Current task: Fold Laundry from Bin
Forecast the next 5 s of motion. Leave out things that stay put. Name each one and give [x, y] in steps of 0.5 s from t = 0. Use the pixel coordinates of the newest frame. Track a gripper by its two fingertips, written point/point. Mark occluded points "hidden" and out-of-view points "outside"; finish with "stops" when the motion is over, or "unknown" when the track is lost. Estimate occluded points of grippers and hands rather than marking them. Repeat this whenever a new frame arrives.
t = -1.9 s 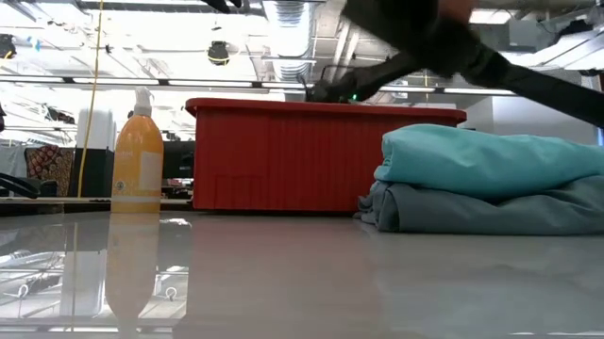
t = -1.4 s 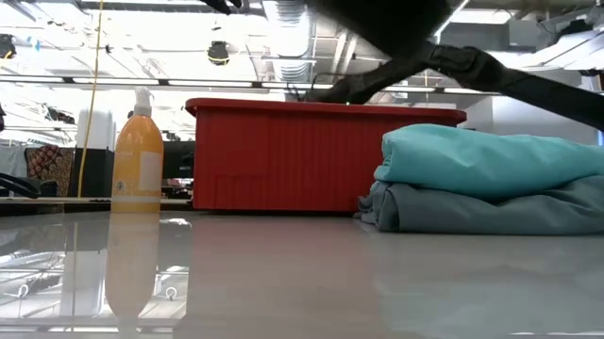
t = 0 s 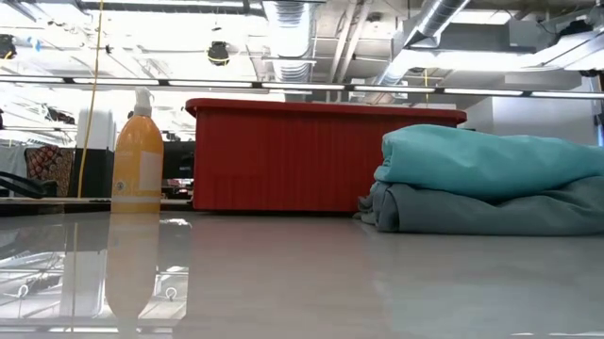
blue plaid button-up shirt: hidden hidden hidden [179, 151] [190, 151] [201, 151] [212, 151] [203, 149] [203, 149] [203, 162] [176, 161]
right gripper: outside outside outside outside outside outside [326, 61]/[335, 69] [307, 55]/[316, 64] [304, 53]/[314, 62] [336, 75]/[353, 90] [362, 78]/[378, 105]

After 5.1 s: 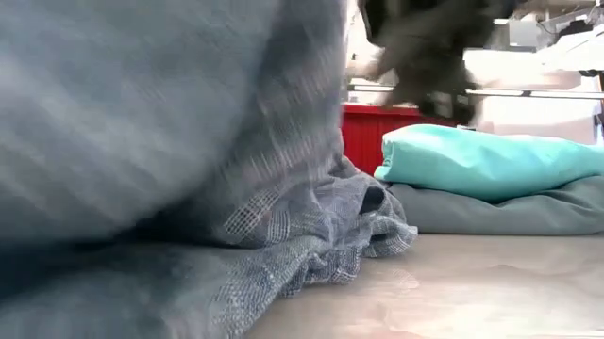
blue plaid button-up shirt: [170, 160] [165, 169] [165, 169] [165, 169] [165, 169] [167, 170] [183, 173] [217, 179] [219, 179] [216, 179] [211, 180]
right gripper: [366, 77]/[382, 107] [270, 84]/[286, 100] [265, 124]/[291, 154] [280, 114]/[306, 140] [296, 108]/[325, 130] [308, 107]/[337, 132] [323, 102]/[352, 134] [375, 99]/[406, 140] [405, 123]/[428, 157] [409, 126]/[425, 150] [360, 87]/[380, 123]

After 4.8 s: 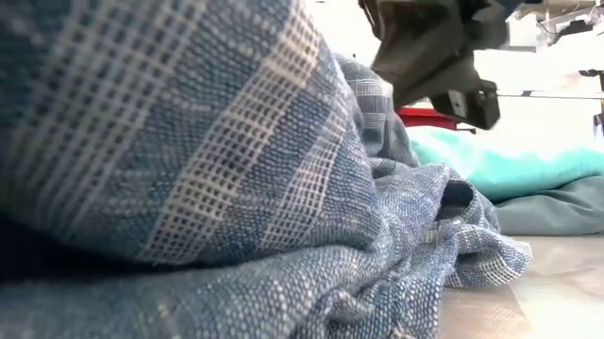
blue plaid button-up shirt: [212, 179] [210, 181] [210, 181] [206, 181] [249, 168] [277, 116] [249, 107] [236, 115] [231, 124] [219, 133] [203, 149]
left gripper: outside outside outside outside outside outside outside outside [40, 34]/[47, 30] [14, 54]/[21, 50] [3, 67]/[9, 63]
right gripper: [372, 73]/[394, 107] [342, 106]/[359, 146] [326, 149]/[340, 168] [294, 95]/[304, 105] outside outside outside outside outside [212, 20]/[222, 27] [171, 39]/[182, 46]

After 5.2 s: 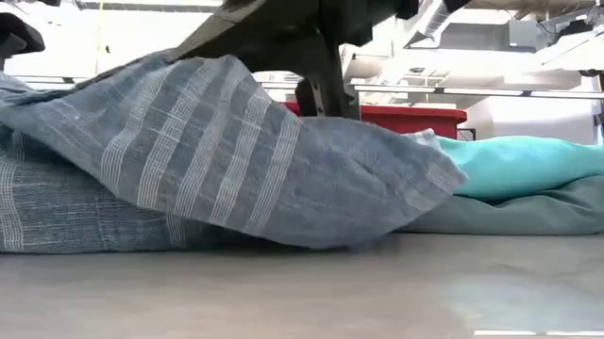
blue plaid button-up shirt: [203, 165] [203, 179] [208, 186] [206, 186] [204, 186] [201, 186] [196, 186] [197, 181] [202, 171] [208, 175] [207, 163]
left gripper: [0, 79]/[4, 75] [143, 82]/[149, 77] [138, 130]/[155, 127] [162, 104]/[176, 101] [187, 79]/[197, 74] [216, 83]/[227, 79] [252, 131]/[270, 130] [241, 137]/[261, 133] [198, 113]/[216, 104] [173, 111]/[189, 103] [176, 124]/[191, 116]
right gripper: [164, 61]/[179, 68] [196, 105]/[211, 111] [269, 58]/[293, 128] [273, 101]/[305, 145] [277, 145]/[318, 163] [288, 175]/[327, 177] [308, 188]/[332, 186] [309, 166]/[326, 164] [296, 120]/[312, 120] [304, 135]/[319, 134] [302, 137]/[317, 135]

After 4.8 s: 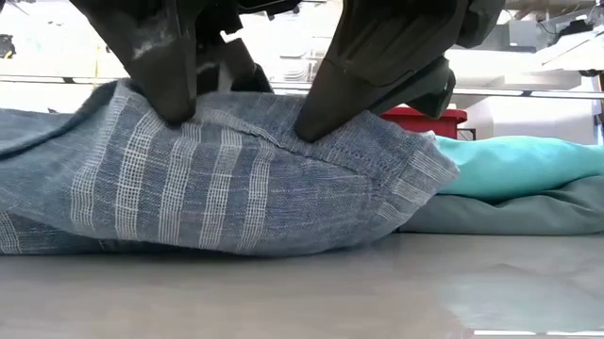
blue plaid button-up shirt: [208, 175] [205, 146] [196, 122] [161, 121] [137, 123] [133, 128] [125, 137] [111, 154] [107, 157] [105, 161] [132, 160]
right gripper: [302, 137]/[317, 135] outside outside outside [390, 44]/[399, 55] [375, 96]/[384, 114] [353, 145]/[363, 166] [302, 126]/[316, 143] [275, 142]/[289, 147] [294, 163]/[303, 166] [299, 181]/[314, 185]

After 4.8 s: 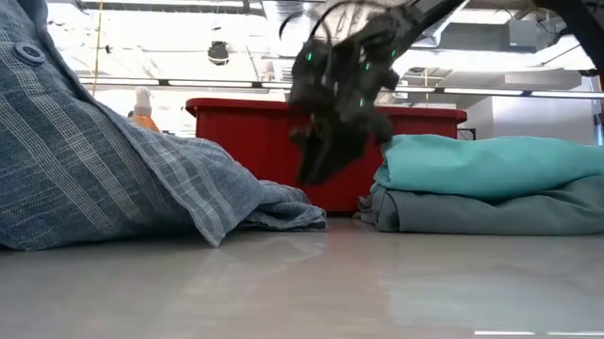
blue plaid button-up shirt: [104, 165] [173, 152] [242, 140] [311, 127] [257, 166] [224, 180] stops
right gripper: [299, 181]/[314, 185] outside outside outside [333, 124]/[342, 122] [347, 103]/[355, 103] [361, 109]/[371, 111] [367, 143]/[383, 147] [381, 182]/[403, 184] [389, 191]/[404, 191] [384, 167]/[402, 171]

